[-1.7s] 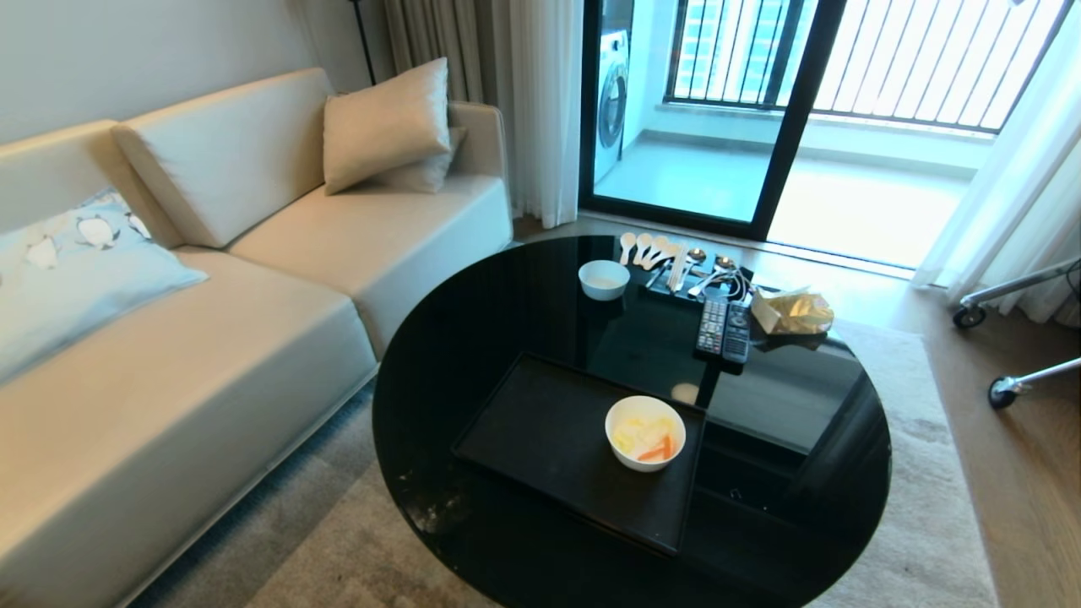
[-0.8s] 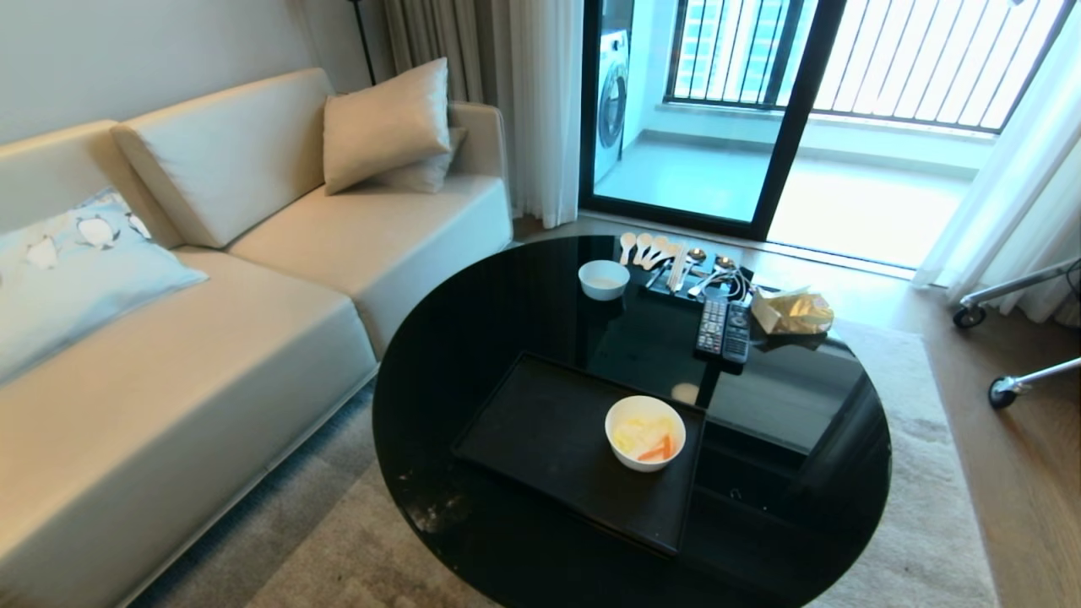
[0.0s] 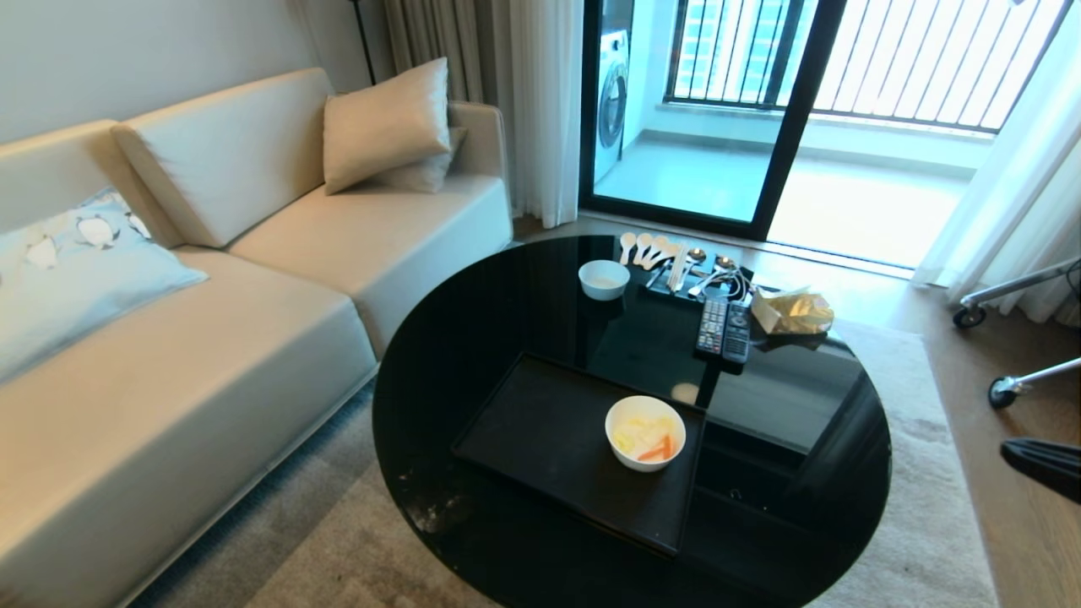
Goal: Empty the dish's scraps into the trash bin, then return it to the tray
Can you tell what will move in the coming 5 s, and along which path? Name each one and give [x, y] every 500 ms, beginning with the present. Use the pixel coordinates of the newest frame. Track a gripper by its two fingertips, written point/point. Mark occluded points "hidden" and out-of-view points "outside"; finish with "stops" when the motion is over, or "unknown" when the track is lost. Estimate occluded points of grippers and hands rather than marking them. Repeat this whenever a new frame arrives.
robot's right gripper: [1006, 451]/[1007, 449] [767, 393]/[768, 392] [651, 371]/[652, 370] [663, 397]/[665, 397] [682, 408]/[686, 408] [667, 421]/[710, 421] [663, 431]/[723, 431] [659, 440]/[723, 439] [662, 434]/[706, 433] [689, 442]/[690, 442] [688, 442]/[689, 442]

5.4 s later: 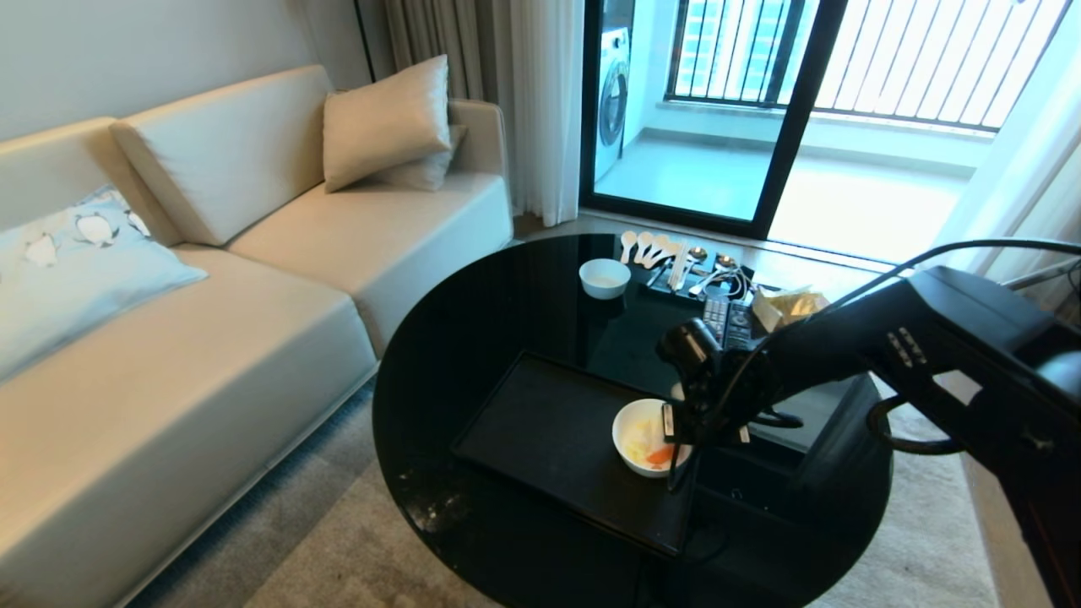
white bowl: [652, 437] [659, 433] [679, 418] [743, 425] [836, 467] [892, 513] [909, 535] [912, 543] [915, 552] stops
vegetable scraps: [650, 444] [659, 440] [680, 425] [743, 432] [830, 476] [883, 523] [899, 543] [903, 552] [906, 560] stops
robot's right gripper: [691, 437]/[692, 437] [705, 434]/[707, 434] [717, 423]/[719, 424] [798, 438]/[800, 438] [897, 488]/[900, 489] [966, 549]/[968, 550] [982, 569]/[984, 571] [988, 585]/[991, 587] [991, 592]/[994, 594] stops

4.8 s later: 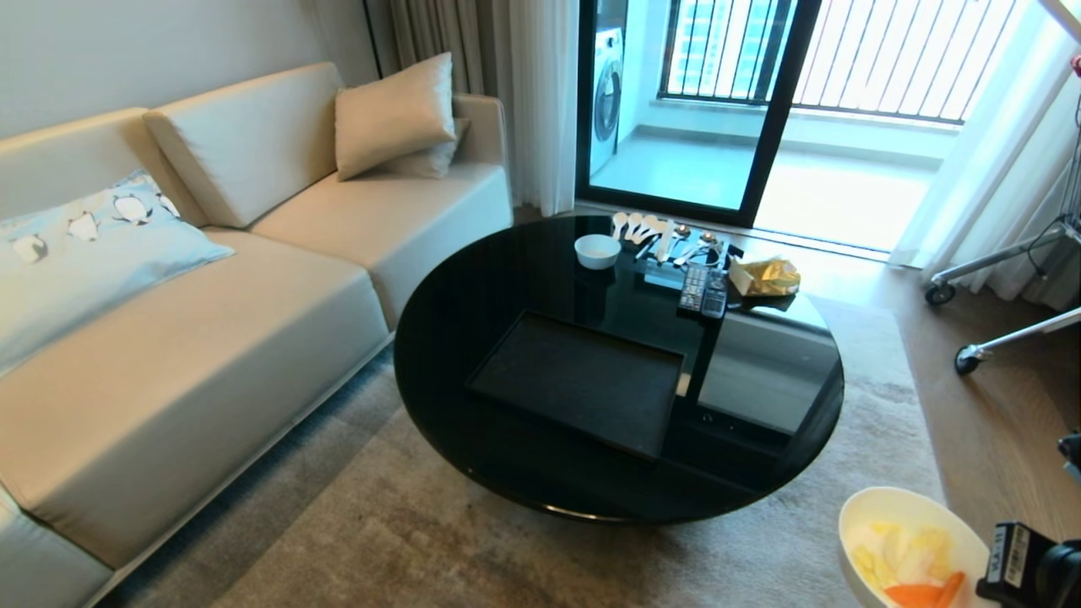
white bowl: [917, 557] [914, 557] [906, 543] [901, 539] [903, 539] [911, 543] [922, 552] [935, 562] stops
vegetable scraps: [909, 566] [906, 566] [898, 551] [891, 546] [893, 545] [900, 550] [911, 559] [922, 569] stops
robot's right gripper: [991, 596]/[994, 598] [989, 593]/[992, 594] [981, 580]/[984, 581] [968, 570]/[971, 571] [971, 571]/[974, 572] [981, 576]/[984, 578] [999, 596]/[1002, 598] outside stops

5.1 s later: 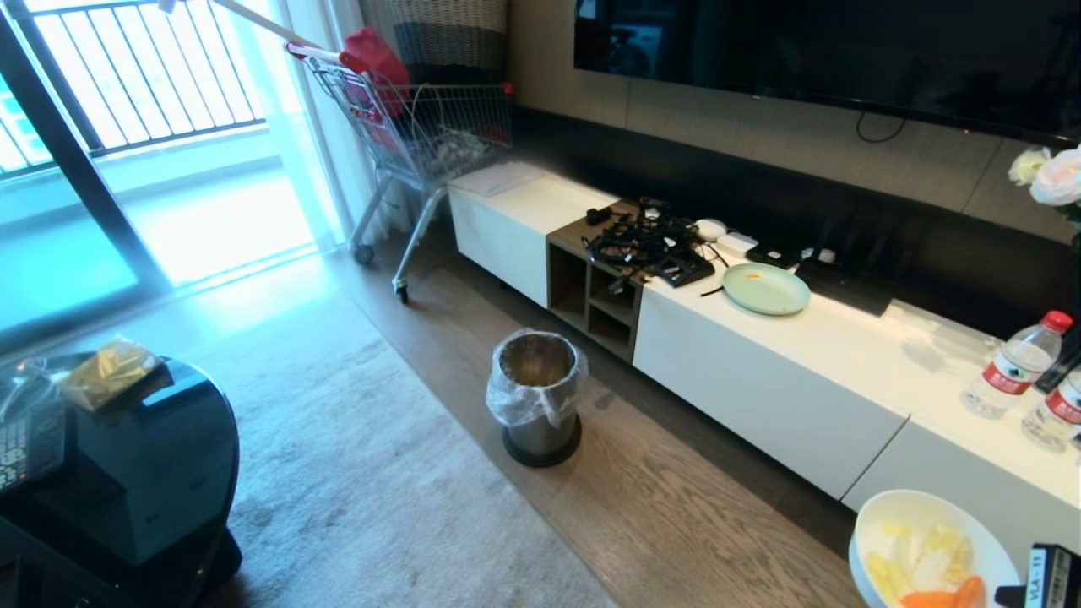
white bowl: [934, 562] [934, 567] [934, 568] [933, 567] [928, 560] [913, 550] [911, 549] [909, 545] [893, 510] [849, 446] [802, 399]
vegetable scraps: [922, 569] [922, 572] [922, 574] [921, 572] [916, 567] [900, 556] [897, 556] [896, 552] [881, 515] [837, 451] [791, 405]
robot's right gripper: [1011, 602]/[1013, 603] [1011, 606]/outside outside outside [1003, 594]/[1006, 595] [985, 578]/[987, 579] [982, 576]/[985, 577] [982, 577]/[984, 577] [962, 530]/[964, 531] [916, 452]/[918, 452] [857, 408]/[859, 408]

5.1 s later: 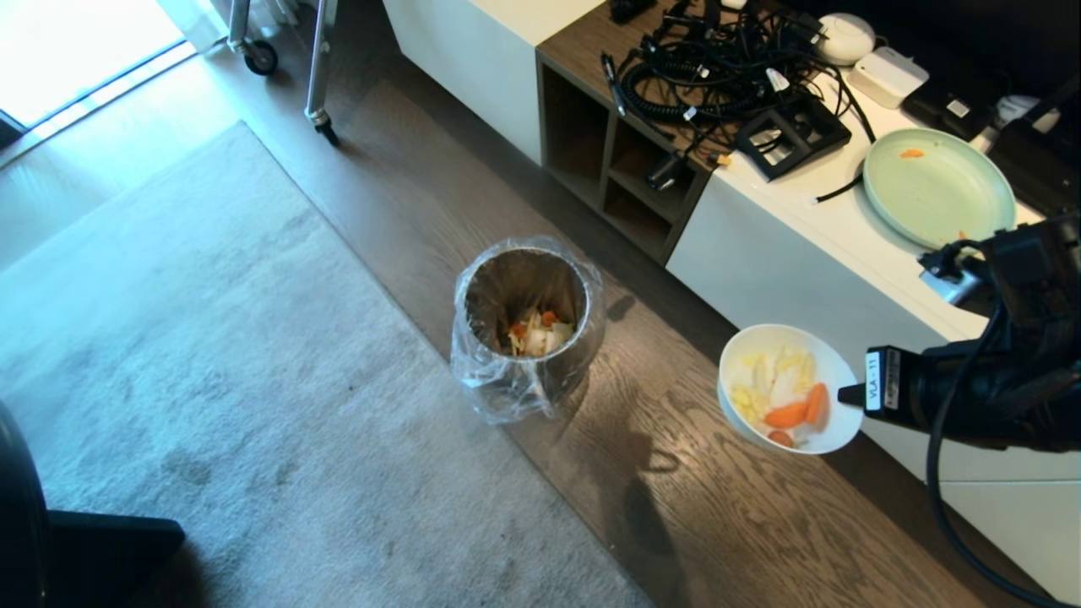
white bowl: [790, 388] [778, 357] [713, 308] [640, 261] [582, 215] [556, 172] [534, 149] [521, 132] [513, 115] [489, 108] [473, 76]
vegetable scraps: [779, 395] [766, 364] [706, 316] [637, 268] [580, 220] [557, 175] [535, 157] [521, 147] [512, 135] [490, 127] [468, 108]
robot's right gripper: [848, 397]/[851, 398] [834, 363]/[836, 363] [789, 320]/[790, 321] [695, 253]/[697, 253] [623, 197]/[625, 196] [598, 131]/[600, 129] [570, 101]/[571, 100] [565, 91]/[566, 89] [560, 86]/[562, 84] [540, 76]/[542, 74] [535, 35]/[537, 32]

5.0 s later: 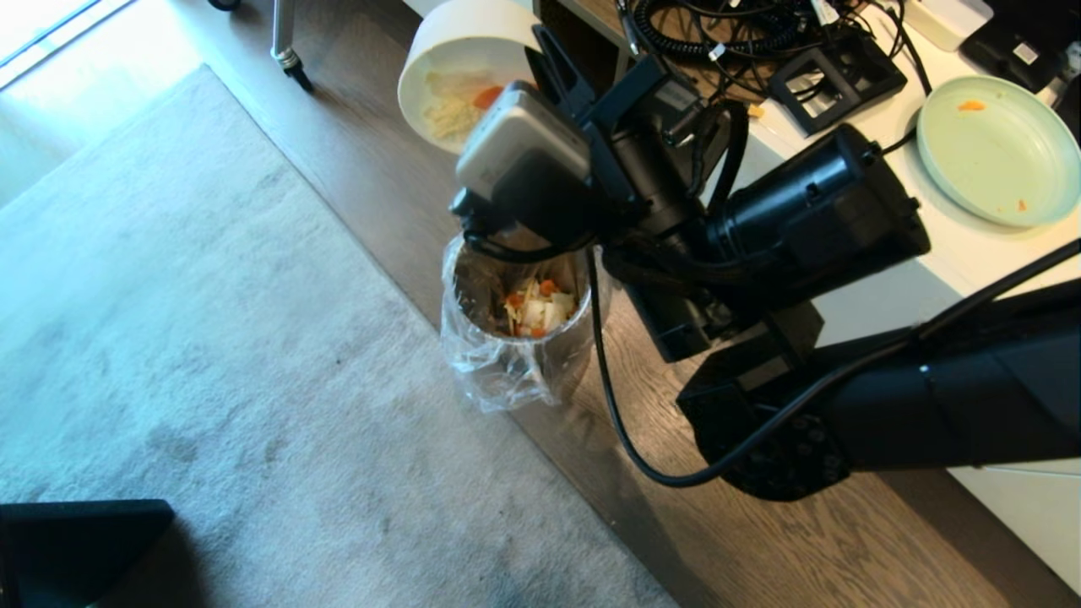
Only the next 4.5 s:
white bowl: [473, 76] [463, 46] [467, 28] [452, 10] hidden hidden hidden hidden hidden hidden
vegetable scraps: [468, 108] [502, 201] [531, 296] [535, 309] stops
robot's right gripper: [535, 35]/[537, 32] outside outside outside outside outside outside outside outside outside

